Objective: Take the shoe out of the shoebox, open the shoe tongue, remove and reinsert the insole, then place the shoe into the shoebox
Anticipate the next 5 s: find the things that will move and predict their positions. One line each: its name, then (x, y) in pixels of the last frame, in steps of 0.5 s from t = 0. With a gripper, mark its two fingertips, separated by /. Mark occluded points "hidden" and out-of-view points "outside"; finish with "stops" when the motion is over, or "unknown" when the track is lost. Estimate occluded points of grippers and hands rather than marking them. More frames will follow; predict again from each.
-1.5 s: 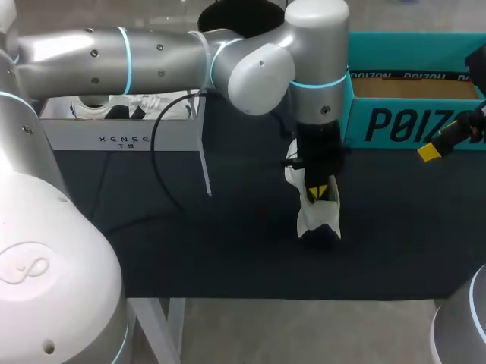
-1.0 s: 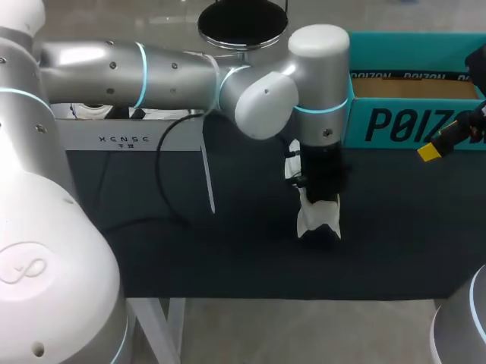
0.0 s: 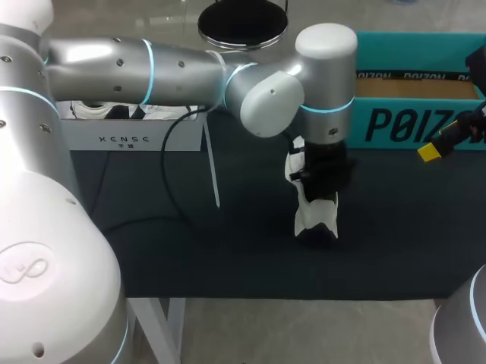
robot's left gripper: (323, 204)/(322, 204) (319, 212)/(319, 212) (319, 210)/(319, 210) (319, 187)/(318, 187) (319, 182)/(313, 183) (327, 183)/(294, 193) (330, 174)/(294, 185) (331, 152)/(295, 164) (323, 142)/(305, 149) (316, 165)/(316, 165) (306, 167)/(306, 167)

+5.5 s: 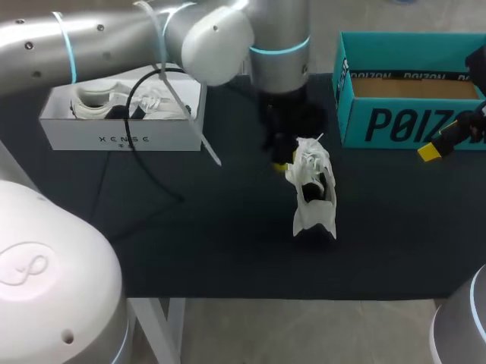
white sneaker with black logo: (312, 191) (312, 191) (312, 191) (312, 191) (312, 191) (312, 191) (312, 191) (314, 188) (315, 185) (310, 175) (276, 147)
robot's left gripper: (288, 165)/(284, 170) (295, 155)/(281, 177) (298, 186)/(291, 214) (305, 195)/(299, 226) (318, 198)/(314, 229) (320, 201)/(317, 231) (316, 204)/(315, 223) (319, 201)/(317, 230) (323, 212)/(322, 223) (317, 212)/(316, 215) (273, 178)/(271, 181)

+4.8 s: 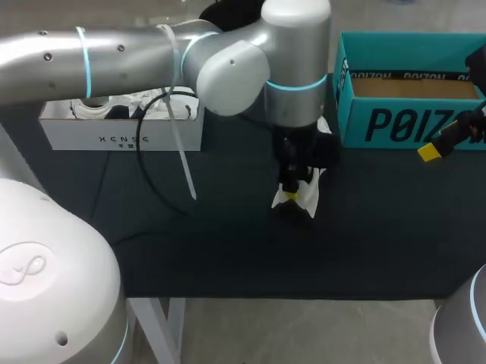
white sneaker with black logo: (301, 162) (238, 125) (234, 126) (229, 104) (185, 73) (172, 65) (172, 63) (135, 29) (115, 31) stops
robot's left gripper: (297, 196)/(295, 199) (235, 155)/(234, 159) (221, 153)/(220, 156) (208, 135)/(205, 138) (138, 92)/(134, 94) (122, 84)/(118, 86) (123, 83)/(118, 85) (78, 38)/(74, 40) (52, 27)/(48, 27) (52, 22)/(48, 22) (52, 22)/(48, 22)

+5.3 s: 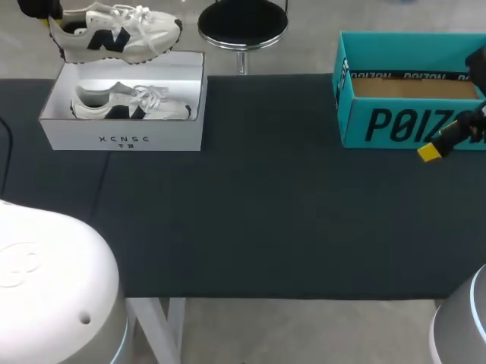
white sneaker with black logo: (116, 35) (114, 36) (121, 47) (127, 57) (134, 70) (136, 77) (136, 75) (137, 77) (138, 79) stops
robot's left gripper: (54, 25)/(50, 25) (54, 25)/(50, 24) (67, 37)/(63, 37) (74, 45)/(70, 45) (81, 62)/(77, 61) (85, 72)/(81, 71) (84, 65)/(80, 65) (86, 73)/(83, 72) (86, 78)/(83, 77) (95, 74)/(79, 71) (101, 53)/(69, 54)

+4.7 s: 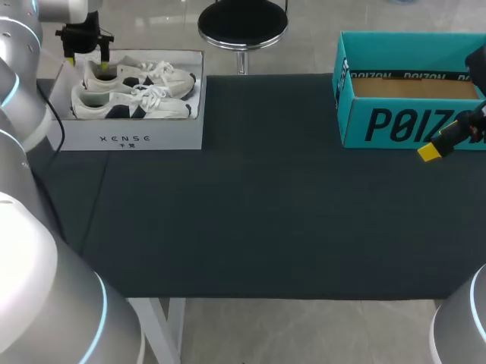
robot's left gripper: (101, 66)/(75, 64) (96, 50)/(63, 50) (86, 52)/(51, 53) (77, 79)/(40, 80) (70, 89)/(33, 92) (75, 93)/(40, 98) (77, 89)/(43, 92) (81, 92)/(48, 95) (87, 94)/(54, 98) (84, 96)/(60, 99) (76, 99)/(73, 100)

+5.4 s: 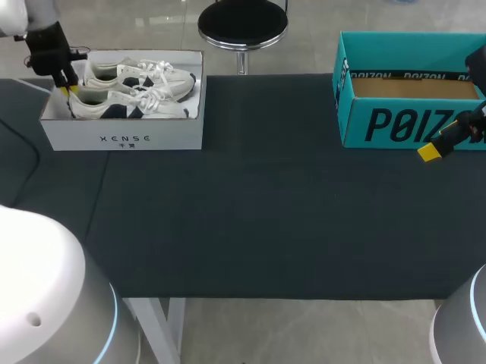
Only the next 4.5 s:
white sneaker with black logo: (127, 108) (126, 106) (126, 105) (125, 96) (131, 66) (141, 51) (187, 86) (234, 127) (261, 162) (276, 190)
robot's left gripper: (73, 95)/(71, 95) (74, 81)/(71, 81) (76, 85)/(74, 86) (75, 73)/(73, 74) (79, 39)/(77, 40) (83, 16)/(80, 17) (130, 49)/(127, 50) (180, 93)/(178, 94) (211, 131)/(208, 132) (221, 161)/(219, 162)

